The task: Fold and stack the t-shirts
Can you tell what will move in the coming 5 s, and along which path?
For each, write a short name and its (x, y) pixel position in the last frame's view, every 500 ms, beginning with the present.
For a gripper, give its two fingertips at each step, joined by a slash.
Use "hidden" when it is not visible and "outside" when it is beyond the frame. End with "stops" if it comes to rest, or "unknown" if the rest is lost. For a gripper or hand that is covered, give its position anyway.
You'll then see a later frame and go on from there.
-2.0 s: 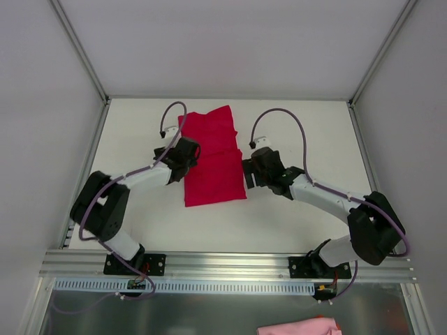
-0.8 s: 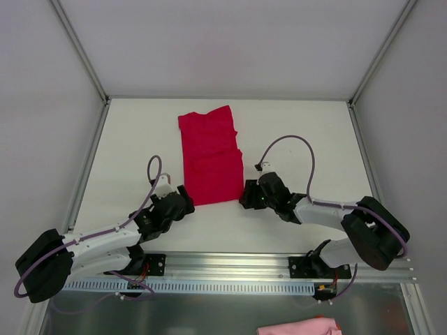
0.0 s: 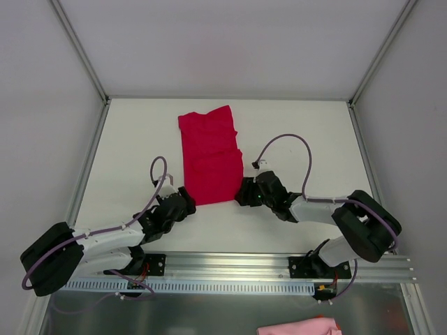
red t-shirt: (212, 157) (212, 157) (211, 158) (213, 166) (216, 175) (217, 177) (215, 173) (217, 167) (219, 165) (220, 163) (220, 159)
left gripper: (159, 198)/(184, 188) (165, 198)/(186, 188) (182, 201)/(186, 200) (188, 207)/(192, 206) (191, 210)/(195, 210) (185, 209)/(188, 209) (181, 203)/(184, 202) (184, 180)/(187, 179) (186, 169)/(189, 168) (187, 156)/(190, 156) (188, 142)/(192, 142)
right gripper: (237, 199)/(247, 179) (236, 198)/(246, 179) (241, 199)/(243, 195) (243, 202)/(245, 199) (249, 205)/(251, 202) (251, 204)/(253, 201) (245, 187)/(248, 185) (248, 171)/(251, 168) (243, 151)/(246, 149) (240, 141)/(243, 138) (237, 129)/(240, 127)

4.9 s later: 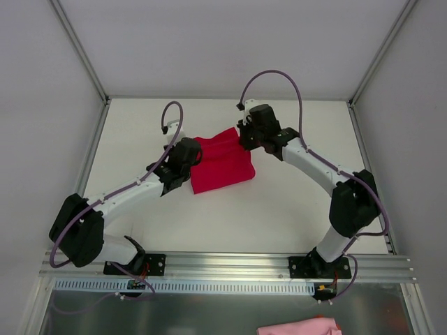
red t-shirt: (221, 161) (219, 154) (218, 149) stops
left gripper: (189, 144)/(192, 144) (187, 136)/(191, 136) (157, 130)/(193, 131) (157, 124)/(193, 113) (166, 124)/(199, 116) (165, 124)/(198, 116) (158, 120)/(193, 109) (155, 122)/(190, 110) (154, 122)/(190, 109) (154, 122)/(191, 109) (161, 130)/(197, 118)
right gripper: (239, 132)/(242, 130) (231, 122)/(234, 120) (228, 106)/(260, 100) (243, 111)/(277, 103) (251, 149)/(282, 144) (255, 163)/(291, 149) (254, 169)/(293, 153) (251, 171)/(293, 154) (251, 171)/(294, 154) (253, 170)/(297, 155) (254, 170)/(298, 155)

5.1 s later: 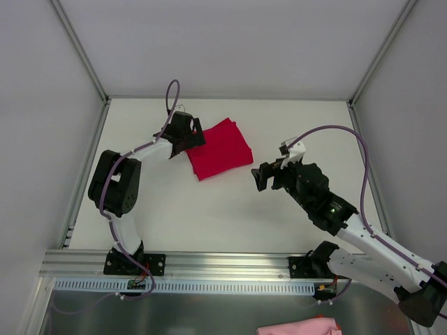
red t-shirt: (218, 149) (218, 149) (218, 149) (218, 149) (218, 149) (217, 149) (215, 149) (214, 149) (214, 151) (213, 156) (213, 162)
left gripper: (162, 132)/(198, 120) (164, 127)/(200, 115) (166, 126)/(200, 115) (167, 126)/(201, 115) (173, 128)/(199, 118) (184, 134)/(193, 130) (181, 135)/(195, 131) (174, 120)/(204, 113) (181, 123)/(215, 117) (189, 136)/(222, 135) (196, 142)/(229, 144)
right gripper: (254, 170)/(298, 155) (254, 170)/(298, 155) (254, 171)/(297, 155) (254, 172)/(296, 155) (254, 172)/(295, 155) (254, 172)/(295, 155) (253, 172)/(294, 155) (252, 173)/(293, 155) (254, 175)/(295, 157) (259, 176)/(300, 160) (262, 176)/(303, 162)

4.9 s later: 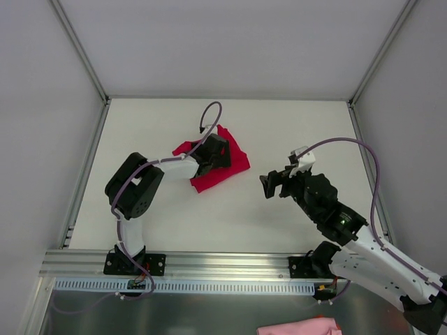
red t-shirt: (213, 159) (213, 171) (213, 176) (213, 176) (213, 176) (213, 175) (213, 174) (212, 173) (213, 167) stops
left gripper: (196, 145)/(228, 148) (196, 130)/(234, 131) (187, 120)/(226, 119) (188, 118)/(224, 119) (198, 123)/(229, 125) (204, 128)/(226, 130) (210, 133)/(225, 134) (216, 137)/(224, 138) (219, 133)/(223, 134) (200, 126)/(217, 127) (179, 120)/(210, 122)
right gripper: (263, 177)/(305, 163) (259, 173)/(299, 161) (265, 168)/(307, 161) (272, 167)/(315, 163) (272, 168)/(314, 164) (270, 168)/(313, 164) (271, 168)/(313, 164) (271, 168)/(313, 164) (270, 169)/(312, 164) (265, 172)/(306, 164) (260, 175)/(301, 165)

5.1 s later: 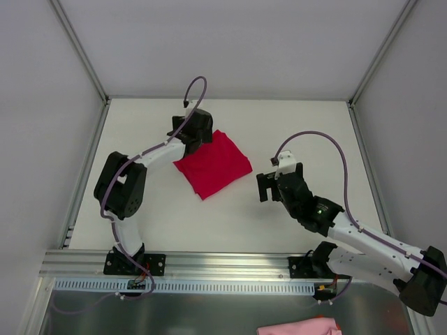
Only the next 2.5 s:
left gripper: (175, 119)/(209, 121) (177, 135)/(201, 135) (178, 151)/(193, 150) (164, 155)/(183, 148) (146, 155)/(174, 142) (129, 176)/(163, 160)
right gripper: (259, 176)/(300, 165) (259, 176)/(299, 165) (258, 177)/(298, 165) (259, 175)/(300, 164) (261, 173)/(302, 164) (267, 169)/(310, 165)

